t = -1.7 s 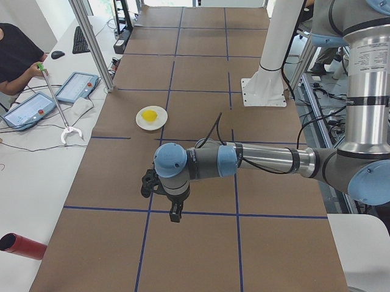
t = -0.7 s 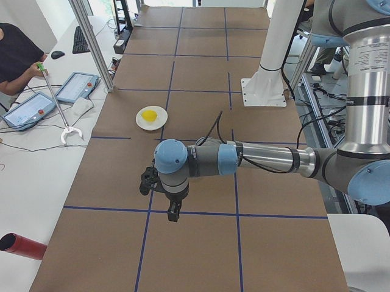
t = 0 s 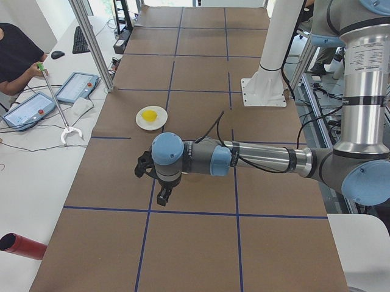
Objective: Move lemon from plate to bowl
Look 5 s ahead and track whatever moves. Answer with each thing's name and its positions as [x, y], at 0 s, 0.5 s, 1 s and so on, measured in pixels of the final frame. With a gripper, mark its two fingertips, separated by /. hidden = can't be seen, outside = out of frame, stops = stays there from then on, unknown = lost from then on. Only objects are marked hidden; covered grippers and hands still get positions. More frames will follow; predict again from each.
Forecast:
yellow lemon: [149, 116] [149, 116] [149, 116] [149, 116] [149, 116] [149, 116] [154, 119] [162, 124] [169, 129] [178, 144] [185, 158]
robot's left gripper: [165, 200]/[175, 179] [157, 163]/[166, 146] [149, 131]/[153, 117] [147, 118]/[148, 105] [150, 119]/[150, 107] [149, 122]/[150, 111] [149, 123]/[150, 114] [148, 120]/[149, 112] [167, 134]/[168, 125] [184, 157]/[185, 147] [185, 165]/[186, 155]

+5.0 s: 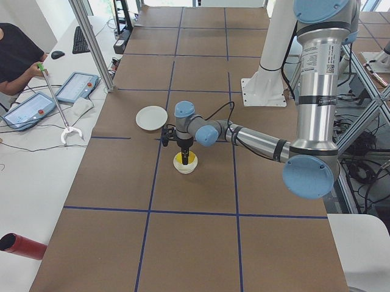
robot's left gripper: [185, 165]/[186, 155] [185, 167]/[186, 154] [189, 168]/[192, 153] [187, 187]/[192, 170] [183, 215]/[189, 194] [181, 218]/[186, 195] [184, 214]/[188, 191] [187, 214]/[191, 191] [188, 213]/[192, 191] [185, 211]/[190, 188] [185, 210]/[189, 188]

